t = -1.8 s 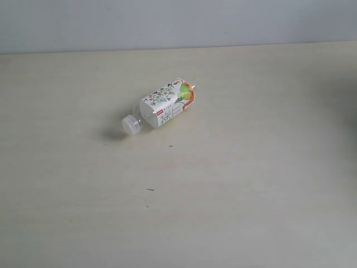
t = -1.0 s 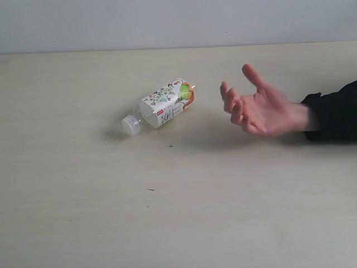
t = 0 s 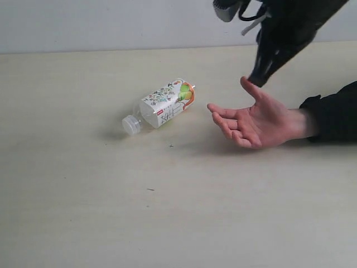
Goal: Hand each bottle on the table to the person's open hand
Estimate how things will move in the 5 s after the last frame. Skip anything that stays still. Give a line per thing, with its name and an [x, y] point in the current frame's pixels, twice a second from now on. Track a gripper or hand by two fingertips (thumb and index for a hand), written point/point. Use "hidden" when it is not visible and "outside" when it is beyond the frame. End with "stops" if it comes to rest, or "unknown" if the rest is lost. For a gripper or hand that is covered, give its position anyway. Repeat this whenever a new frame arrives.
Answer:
person's hand: [243, 79]/[209, 106] [243, 80]/[206, 111] stops
robot's right gripper: [268, 56]/[268, 56] [218, 58]/[215, 27] [200, 57]/[208, 25] [219, 69]/[218, 39] [189, 92]/[169, 66] [186, 80]/[172, 50] [178, 65]/[172, 51] [175, 92]/[167, 58] [143, 92]/[164, 67] [149, 47]/[188, 51] [135, 60]/[165, 85]

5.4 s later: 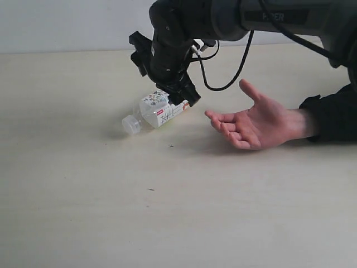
clear plastic bottle with white fruit label: [162, 106] [162, 107] [161, 103] [142, 44] [199, 38] [249, 49] [254, 104] [251, 123] [245, 117] [239, 111] hidden
person's hand: [241, 82]/[206, 112] [241, 82]/[206, 112] [241, 82]/[207, 112] [240, 82]/[207, 111] [241, 82]/[206, 112] [241, 82]/[205, 111] [241, 83]/[207, 109] [242, 84]/[214, 117] [238, 87]/[211, 120] [234, 89]/[208, 123] outside
robot's right gripper: [147, 74]/[172, 100] [151, 94]/[175, 118] [151, 93]/[173, 113] [128, 37]/[162, 51] [183, 36]/[221, 34] [220, 48]/[259, 38] [234, 110]/[268, 100] [232, 130]/[264, 120] [231, 117]/[273, 103] [277, 70]/[278, 70] [314, 149]/[314, 149]

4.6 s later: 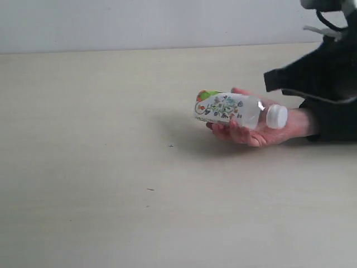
robot's right gripper: [286, 86]/[286, 86] [316, 162]/[316, 162] [318, 158]/[318, 158] [318, 159]/[318, 158] [356, 143]/[356, 143] outside outside outside stops

